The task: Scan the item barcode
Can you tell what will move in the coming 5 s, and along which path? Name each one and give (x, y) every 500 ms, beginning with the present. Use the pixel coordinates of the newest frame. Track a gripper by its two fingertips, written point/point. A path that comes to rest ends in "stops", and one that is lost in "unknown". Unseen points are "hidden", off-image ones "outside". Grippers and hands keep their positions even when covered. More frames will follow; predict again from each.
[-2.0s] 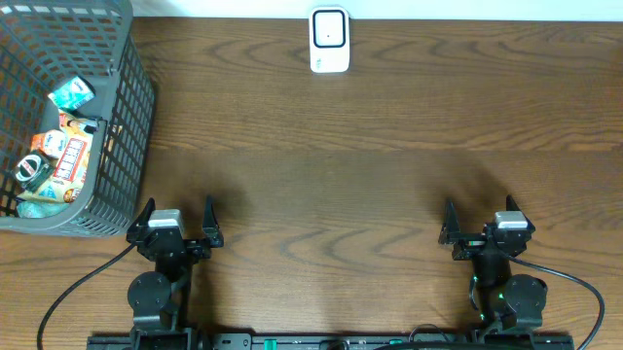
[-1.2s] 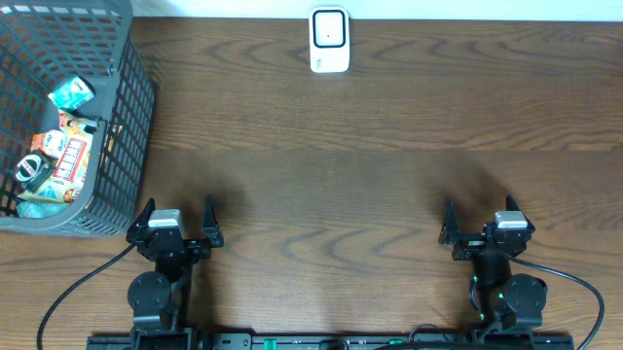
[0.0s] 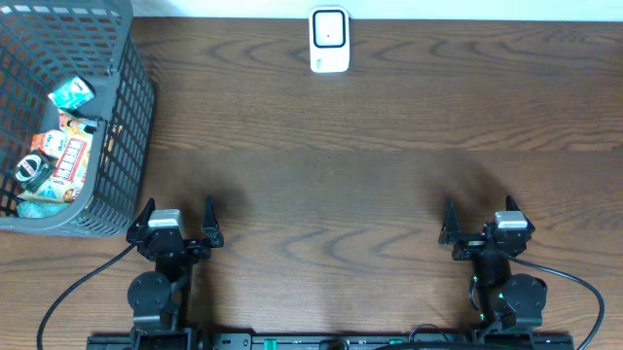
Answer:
robot's left gripper: (154, 200)/(208, 199) (183, 192)/(232, 202) (154, 185)/(217, 222) (115, 42)/(189, 60) (84, 35)/(158, 39) outside/(22, 30) outside/(41, 96) (15, 158)/(70, 145) (42, 172)/(89, 167) (55, 163)/(86, 160) (68, 174)/(89, 171)

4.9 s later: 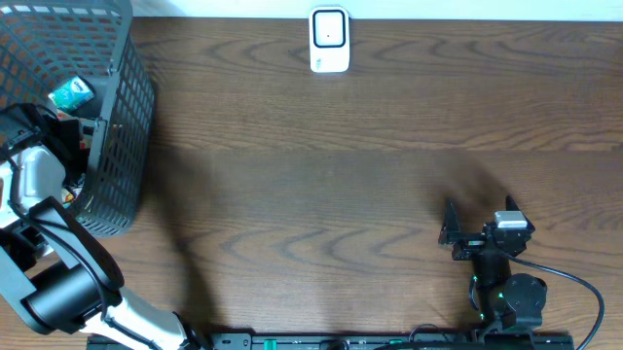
yellow snack bag: (64, 158) (53, 120) (53, 67) (99, 45) (212, 72) (325, 100) (370, 111) stops
robot's left gripper: (63, 175)/(98, 171) (59, 148)/(61, 148) outside (155, 15)/(156, 14) (326, 91)/(327, 90) (353, 112)/(364, 107) (333, 61)/(351, 61) (27, 43)/(73, 17) outside/(10, 119) (36, 194)/(72, 156) (55, 216)/(80, 188)

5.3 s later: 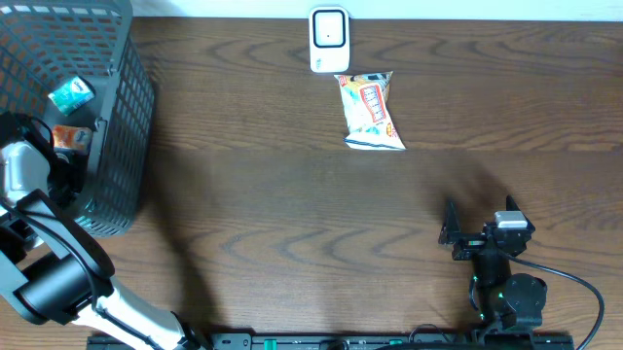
light teal wipes pouch: hidden (25, 142) (201, 73) (282, 62) (300, 90) (318, 118) (325, 129) stops
robot's left gripper: (66, 208)/(70, 203) outside (155, 23)/(159, 22) (319, 100)/(325, 101) (310, 111)/(325, 114) (166, 24)/(214, 22) outside/(51, 72) (10, 82)/(61, 55) (40, 110)/(82, 84) (49, 136)/(84, 111) (53, 149)/(79, 128)

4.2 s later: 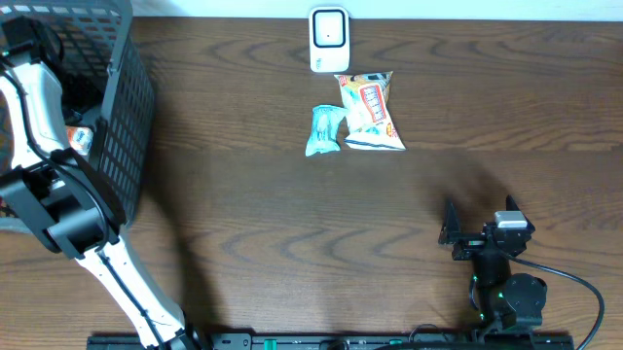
orange tissue pack: (70, 139) (71, 142) (72, 145) (48, 128) (84, 76) (206, 36) (269, 91) (282, 124) (281, 131) stops
robot's left gripper: (48, 130)/(88, 105) (44, 142)/(76, 116) (62, 144)/(73, 135) (57, 139)/(59, 138) (27, 32)/(28, 31) (226, 32)/(227, 32) (284, 91)/(285, 91) (281, 117)/(296, 118) (249, 50)/(278, 51) outside/(4, 65) outside/(22, 54)

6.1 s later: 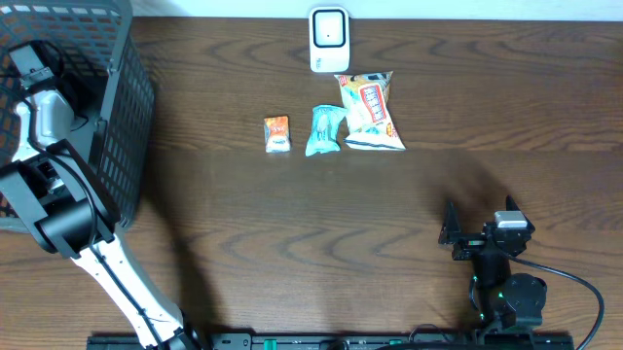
teal tissue pack: hidden hidden (14, 7) (165, 2) (273, 35) (272, 58) (271, 81) (271, 104) stops
robot's left gripper: (60, 108)/(77, 94) (67, 114)/(69, 113) (7, 21)/(8, 18) (163, 11)/(165, 10) (266, 45)/(268, 44) (261, 81)/(263, 81) (264, 100)/(265, 100) (252, 101)/(282, 94) (216, 34)/(266, 28) (144, 22)/(208, 14) outside/(25, 31)

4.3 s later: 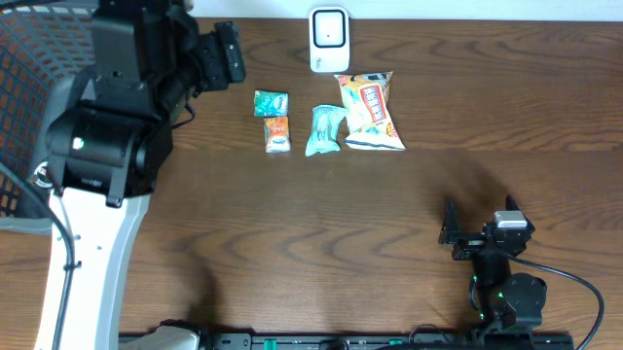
dark green box with round label: (53, 174) hidden hidden hidden (53, 174) hidden hidden hidden hidden (245, 42) (288, 91)
robot's left gripper: (175, 27)/(235, 23) (35, 28)/(101, 1) outside/(1, 81) (4, 165)/(25, 117) (30, 190)/(58, 153) (35, 188)/(62, 155) (40, 188)/(62, 162) (39, 184)/(56, 162) (26, 66)/(40, 35) (260, 54)/(289, 49) (245, 96)/(272, 99)

